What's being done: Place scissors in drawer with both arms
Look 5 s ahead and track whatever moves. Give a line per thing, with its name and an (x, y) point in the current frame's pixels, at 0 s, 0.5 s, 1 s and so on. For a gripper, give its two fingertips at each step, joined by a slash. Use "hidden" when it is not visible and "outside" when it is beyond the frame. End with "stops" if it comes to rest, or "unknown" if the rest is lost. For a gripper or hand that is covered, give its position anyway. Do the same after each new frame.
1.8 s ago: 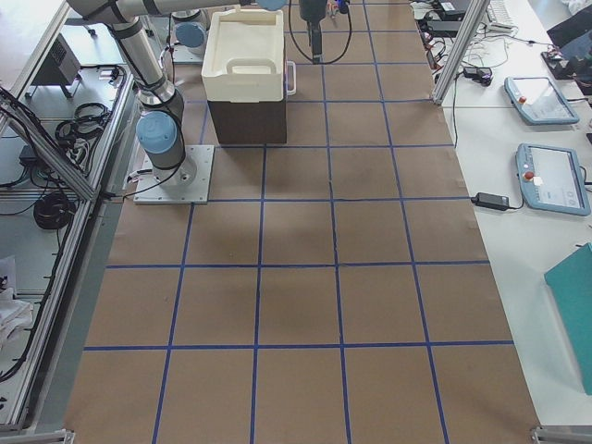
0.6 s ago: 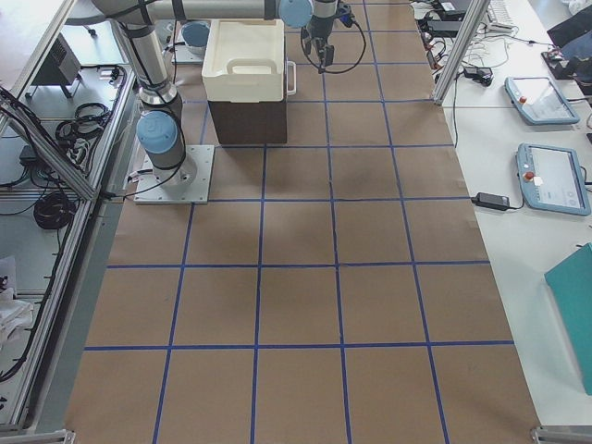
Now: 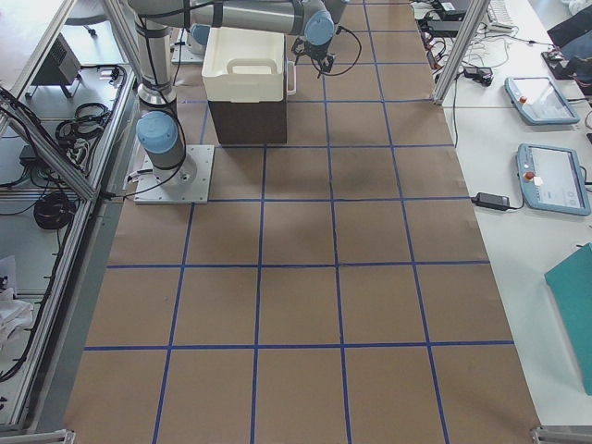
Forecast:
wooden drawer with white handle: (262, 83) (262, 83) (262, 83) (262, 83) (262, 83) (266, 83) (270, 83) (274, 83) stops
robot's left gripper: outside outside outside/(315, 1) (336, 4)/(321, 6) (338, 11)/(323, 12) (338, 15)/(322, 15) (337, 17)/(322, 16) (338, 17)/(323, 17) (337, 18)/(327, 18) (336, 17)/(330, 16) (337, 13)/(331, 13)
robot's right gripper: (296, 66)/(317, 77) (294, 71)/(316, 76) (290, 73)/(312, 77) (288, 78)/(309, 82) (290, 80)/(311, 84) (295, 82)/(316, 86) (304, 81)/(327, 83) (311, 79)/(334, 80) (311, 79)/(334, 80) (305, 82)/(328, 84) (306, 87)/(327, 89)

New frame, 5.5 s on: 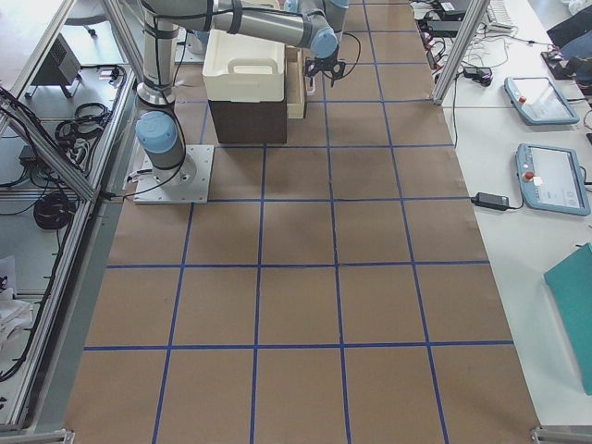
wooden drawer with white handle: (280, 83) (284, 83) (288, 83) (296, 83) (303, 82) (305, 83) (307, 84) (310, 84) stops
robot's right gripper: (312, 86)/(331, 87) (315, 86)/(333, 86) (321, 85)/(340, 85) (327, 83)/(346, 82) (334, 83)/(351, 82) (339, 86)/(357, 85) (340, 86)/(358, 86) (341, 88)/(359, 87) stops

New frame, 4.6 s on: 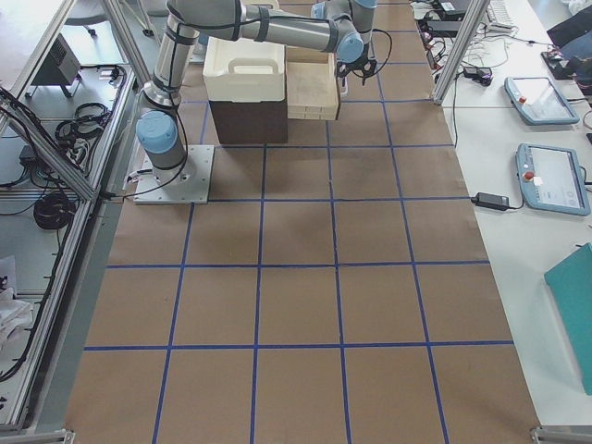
orange-handled scissors: hidden hidden hidden hidden hidden hidden hidden (308, 28) (310, 49) (307, 61) (307, 68)
robot's left gripper: (334, 11)/(328, 10) (334, 11)/(328, 10) (334, 10)/(328, 10) (335, 8)/(328, 7) outside (330, 4)/(323, 3) (322, 22)/(314, 22) (316, 40)/(308, 41) (315, 56)/(308, 56) (312, 67)/(304, 67) (312, 73)/(305, 73)
robot's right gripper: (344, 86)/(362, 85) (345, 85)/(363, 84) (344, 83)/(365, 82) (347, 74)/(372, 75) (332, 60)/(356, 69) (319, 48)/(334, 63) (313, 48)/(320, 65) (310, 44)/(314, 62) stops

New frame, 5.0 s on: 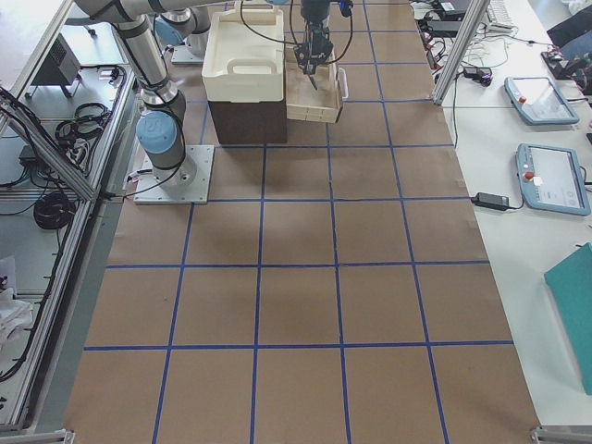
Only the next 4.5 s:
orange-handled scissors: (307, 68) (304, 74) (304, 77) stops
robot's left gripper: (313, 73)/(305, 73) (309, 79)/(301, 79) (308, 81)/(300, 81) (313, 81)/(299, 81) (324, 62)/(305, 65) (332, 24)/(318, 30) outside/(314, 3) outside stops

